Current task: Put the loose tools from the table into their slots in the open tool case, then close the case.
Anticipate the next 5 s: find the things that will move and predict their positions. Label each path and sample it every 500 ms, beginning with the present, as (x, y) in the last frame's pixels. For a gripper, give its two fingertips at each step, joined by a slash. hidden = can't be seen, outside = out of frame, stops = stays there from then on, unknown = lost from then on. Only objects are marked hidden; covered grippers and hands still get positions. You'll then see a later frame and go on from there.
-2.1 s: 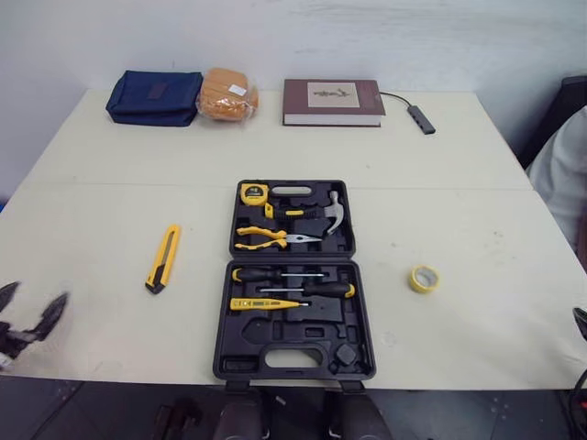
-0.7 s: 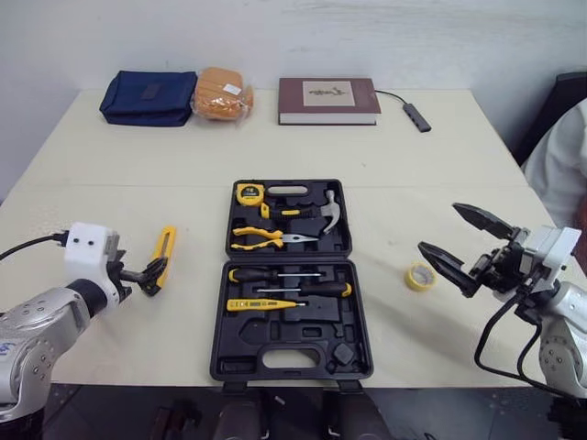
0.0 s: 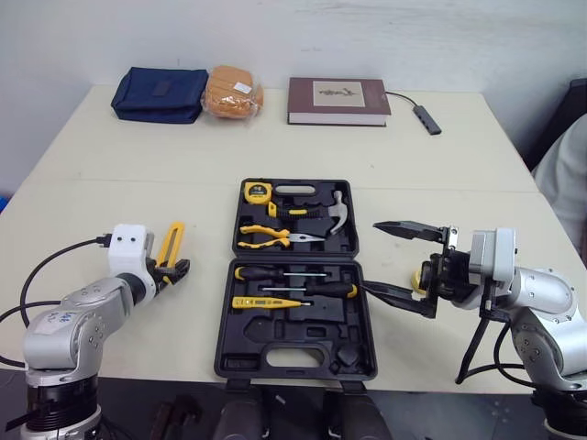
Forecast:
yellow utility knife: (168, 257) (167, 254) (216, 284) (266, 313) (294, 328) (295, 327) (296, 327) (296, 330) stops
left gripper: (157, 263)/(189, 261) (160, 269)/(178, 258) (206, 293)/(220, 292) (251, 316)/(262, 325) (277, 328)/(287, 343) (279, 329)/(289, 343) (284, 330)/(292, 342) (293, 331)/(297, 341) (302, 332)/(302, 340) (307, 332)/(306, 338) (303, 325)/(305, 333)
right gripper: (359, 284)/(372, 225) (356, 285)/(371, 226) (371, 308)/(383, 248) (386, 331)/(395, 269) (394, 344)/(401, 282) (393, 342)/(400, 281) (392, 341)/(400, 281) (392, 341)/(402, 282) (392, 340)/(403, 283) (392, 339)/(404, 282) (400, 334)/(417, 280)

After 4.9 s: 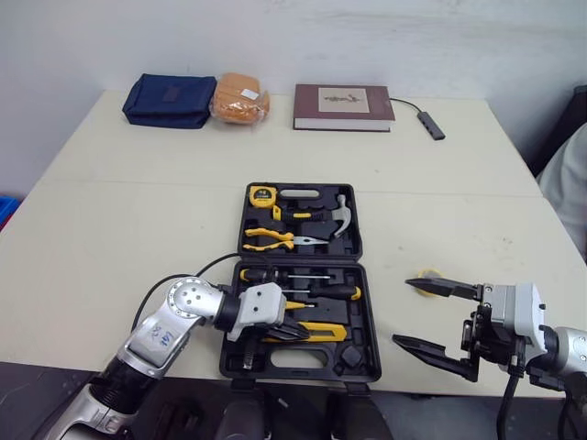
yellow tape roll: (429, 282) (429, 282) (429, 282) (429, 282) (425, 281) (427, 282) (428, 282) (428, 282) (426, 281) (407, 289) (345, 327)
left gripper: (309, 332)/(309, 337) (278, 297)/(289, 315) (247, 263)/(268, 292) (94, 272)/(133, 289) (91, 259)/(131, 276) (177, 240)/(206, 271) (275, 244)/(290, 294) (306, 255)/(315, 313) (311, 258)/(319, 318) (308, 261)/(313, 323) (294, 269)/(292, 333)
right gripper: (392, 337)/(405, 281) (435, 323)/(461, 276) (479, 308)/(517, 271) (568, 328)/(585, 298) (551, 305)/(585, 282) (482, 298)/(508, 265) (428, 311)/(439, 270) (419, 318)/(427, 279) (417, 309)/(423, 281) (402, 303)/(405, 293) (347, 346)/(348, 332)

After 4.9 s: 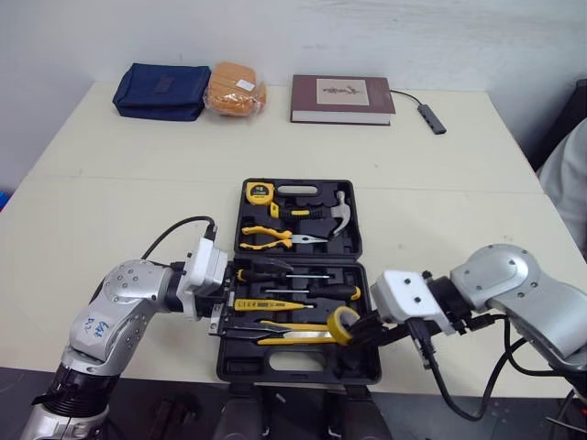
yellow tape roll: (345, 325) (347, 335) (350, 345) (352, 353) (352, 353) (351, 354) (349, 355) (352, 355) (353, 356) (351, 355) (348, 351)
left gripper: (294, 269)/(292, 332) (294, 273)/(291, 336) (294, 277)/(290, 341) (294, 280)/(289, 343) (291, 277)/(289, 340) (289, 284)/(284, 347) (284, 288)/(280, 351) (273, 280)/(273, 339) (208, 251)/(219, 273) (213, 251)/(220, 258) (229, 253)/(232, 256)
right gripper: (347, 344)/(348, 330) (348, 354)/(348, 338) (349, 364)/(348, 347) (367, 394)/(349, 347) (365, 380)/(351, 337) (339, 361)/(338, 348) (331, 358)/(333, 352) (340, 357)/(341, 351) (386, 287)/(388, 282) (374, 265)/(374, 261) (355, 259)/(354, 256)

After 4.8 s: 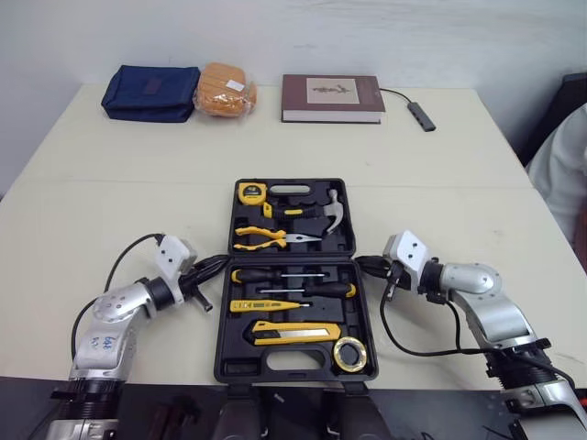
yellow utility knife: (293, 333) (290, 323) (289, 317) (288, 315) (286, 315) (285, 315) (287, 314) (288, 308) (289, 285) (291, 281) hidden
yellow tape roll: (349, 355) (345, 346) (343, 341) (342, 338) (341, 337) (340, 336) (342, 335) (343, 329) (341, 305) (343, 300) hidden
black plastic tool case: (294, 284) (293, 276) (292, 272) (291, 270) (288, 269) (287, 269) (289, 267) (291, 258) (294, 220) (298, 220) (300, 244)
left gripper: (227, 256)/(230, 258) (232, 250)/(234, 253) (218, 231)/(228, 240) (191, 203)/(215, 223) (226, 214)/(233, 218) (239, 219)/(244, 219) (243, 220)/(247, 220) (244, 214)/(249, 215) (238, 186)/(245, 188) (231, 190)/(237, 195) (202, 208)/(216, 220)
right gripper: (356, 261)/(355, 258) (353, 257)/(352, 253) (365, 251)/(373, 243) (386, 246)/(410, 229) (349, 230)/(356, 222) (334, 225)/(335, 220) (332, 221)/(333, 217) (335, 214)/(336, 210) (350, 195)/(352, 190) (357, 201)/(362, 195) (378, 227)/(392, 215)

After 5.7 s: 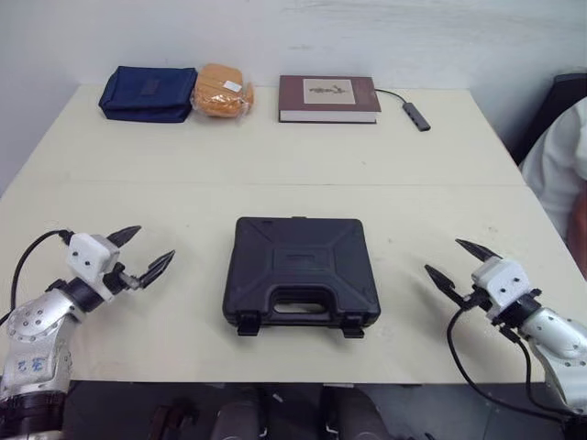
black plastic tool case: (301, 274) (306, 274) (304, 274) (311, 272) (319, 269) (327, 267) (329, 267) (328, 267) (327, 268) (324, 269) (318, 269)
left gripper: (141, 226)/(175, 250) (204, 205)/(213, 213) (241, 209)/(244, 213) (246, 228)/(248, 233) (246, 249)/(247, 256) (229, 232)/(231, 236) (319, 212)/(321, 218) (383, 226)/(384, 231) (396, 229)/(397, 233) (394, 232)/(395, 237) (387, 234)/(388, 238)
right gripper: (425, 265)/(456, 239) (381, 326)/(388, 316) (358, 338)/(360, 333) (360, 317)/(362, 312) (367, 290)/(370, 285) (380, 280)/(382, 276) (406, 285)/(409, 280) (415, 280)/(419, 275) (409, 269)/(413, 264) (397, 261)/(400, 256) (389, 260)/(391, 255)

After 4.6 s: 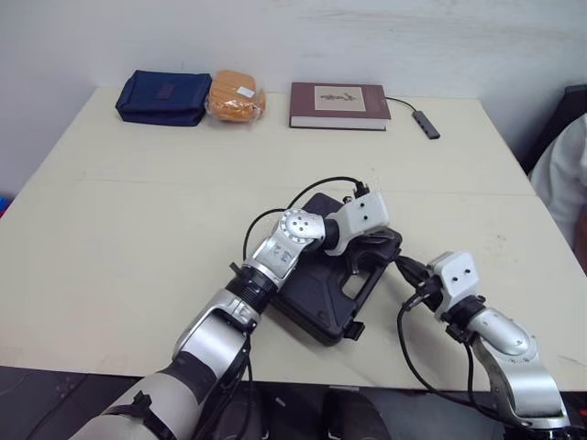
left gripper: (393, 233)/(393, 237) (386, 234)/(387, 238) (382, 228)/(383, 233) (378, 222)/(379, 227) (374, 216)/(375, 221) (339, 274)/(338, 280) (343, 291)/(343, 296) (346, 305)/(346, 310) (347, 305)/(347, 310) (343, 305)/(343, 310) (340, 305)/(340, 310)
right gripper: (394, 261)/(397, 256) (387, 259)/(390, 255) (394, 261)/(397, 256) (402, 262)/(404, 258) (409, 264)/(411, 259) (409, 308)/(412, 302) (384, 326)/(386, 321) (361, 340)/(363, 335) (352, 334)/(354, 329) (348, 334)/(349, 328) (342, 327)/(344, 322)

